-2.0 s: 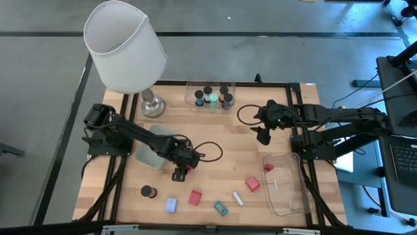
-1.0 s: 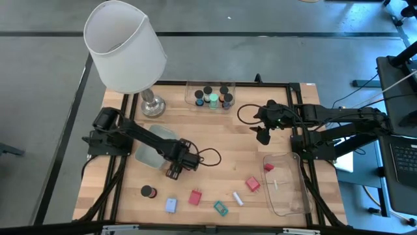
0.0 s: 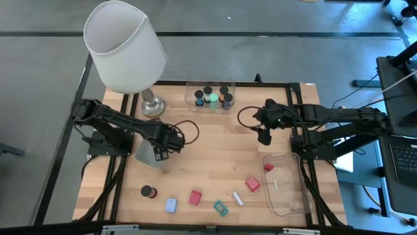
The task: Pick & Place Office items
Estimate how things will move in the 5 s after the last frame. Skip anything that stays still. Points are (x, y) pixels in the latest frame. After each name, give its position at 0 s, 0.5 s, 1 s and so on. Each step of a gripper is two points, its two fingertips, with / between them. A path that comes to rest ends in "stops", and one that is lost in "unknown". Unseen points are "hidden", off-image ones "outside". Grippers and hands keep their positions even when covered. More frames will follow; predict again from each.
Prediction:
robot's left gripper: (158, 136)/(160, 145) (156, 136)/(160, 143) (162, 136)/(167, 143) (161, 138)/(167, 147) (169, 137)/(174, 146) (184, 166)/(190, 174) (189, 182)/(198, 190) (191, 194)/(200, 201) (189, 189)/(198, 197) (185, 170)/(193, 180) (191, 177)/(196, 190)
robot's right gripper: (250, 128)/(253, 117) (248, 128)/(250, 116) (248, 130)/(249, 118) (246, 133)/(246, 121) (241, 127)/(243, 116) (240, 127)/(243, 115) (235, 132)/(238, 120) (234, 132)/(236, 121) (233, 135)/(234, 124) (236, 163)/(231, 150) (235, 162)/(231, 149)

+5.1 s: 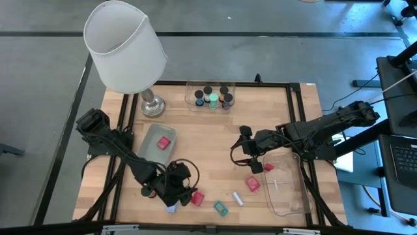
robot's left gripper: (191, 176)/(198, 188) (173, 180)/(185, 187) (166, 193)/(180, 198) (162, 200)/(176, 203) (163, 202)/(177, 205) (166, 200)/(180, 204) (165, 202)/(177, 206) (174, 199)/(182, 203) (169, 146)/(178, 150) (154, 142)/(163, 145) (157, 141)/(164, 144)

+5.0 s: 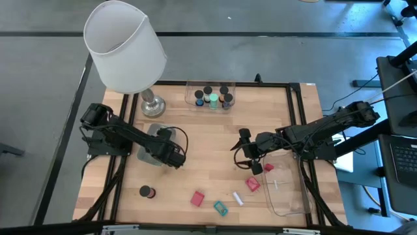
robot's left gripper: (157, 141)/(164, 144) (158, 138)/(167, 143) (166, 136)/(176, 142) (192, 161)/(199, 169) (199, 183)/(206, 192) (199, 186)/(205, 197) (191, 194)/(193, 208) (193, 190)/(195, 204) (193, 189)/(195, 203) (192, 189)/(201, 197) (191, 189)/(200, 197)
robot's right gripper: (234, 163)/(230, 150) (234, 163)/(230, 150) (234, 163)/(230, 150) (232, 163)/(229, 150) (232, 163)/(229, 150) (232, 163)/(230, 151) (234, 172)/(230, 159) (237, 176)/(237, 165) (235, 172)/(237, 162) (233, 166)/(234, 154) (234, 162)/(235, 150)

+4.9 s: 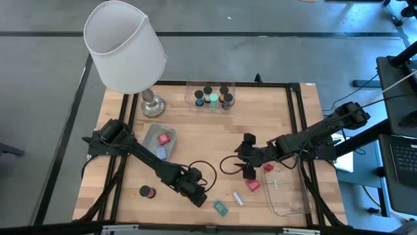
robot's left gripper: (190, 190)/(199, 198) (191, 189)/(200, 197) (193, 185)/(202, 193) (194, 184)/(202, 192) (198, 184)/(207, 192) (195, 190)/(205, 199) (193, 194)/(203, 203) (194, 194)/(199, 202) (187, 165)/(193, 172) (155, 140)/(163, 145) (154, 140)/(162, 143)
robot's right gripper: (234, 164)/(235, 152) (235, 157)/(238, 145) (236, 159)/(238, 147) (240, 177)/(238, 164) stops

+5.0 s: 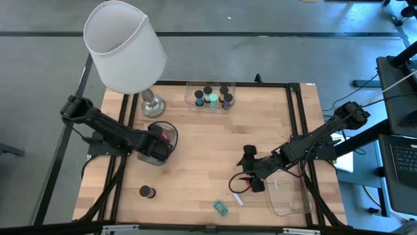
robot's left gripper: (154, 140)/(162, 143) (154, 137)/(165, 142) (166, 134)/(176, 141) (184, 142)/(192, 152) stops
robot's right gripper: (239, 178)/(237, 165) (239, 178)/(237, 165) (239, 178)/(237, 166) (238, 179)/(236, 166) (235, 180)/(232, 167) (235, 186)/(233, 173) (235, 184)/(236, 175) (232, 187)/(237, 177) (230, 194)/(236, 184) (232, 197)/(238, 187) (233, 194)/(236, 189)

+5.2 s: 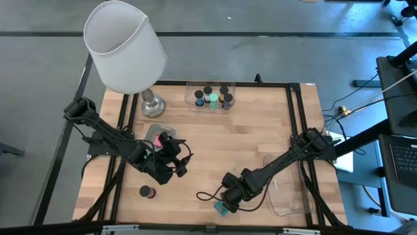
small white cylinder: (238, 198) (238, 198) hidden hidden hidden hidden hidden hidden hidden (285, 176) (285, 176)
robot's left gripper: (186, 141)/(193, 153) (186, 141)/(193, 153) (186, 141)/(193, 154) (186, 141)/(193, 153) (186, 141)/(193, 154) (186, 141)/(193, 154) (186, 141)/(193, 154) (186, 141)/(193, 154) (186, 143)/(193, 156) (201, 187)/(197, 202) (201, 185)/(198, 200)
robot's right gripper: (234, 193)/(236, 191) (234, 193)/(235, 190) (235, 176)/(237, 174) (268, 161)/(271, 159) (287, 168)/(290, 167) (282, 172)/(285, 170) (280, 171)/(284, 168) (285, 171)/(294, 165) (248, 183)/(254, 175) (244, 186)/(249, 176) (229, 205)/(232, 194)

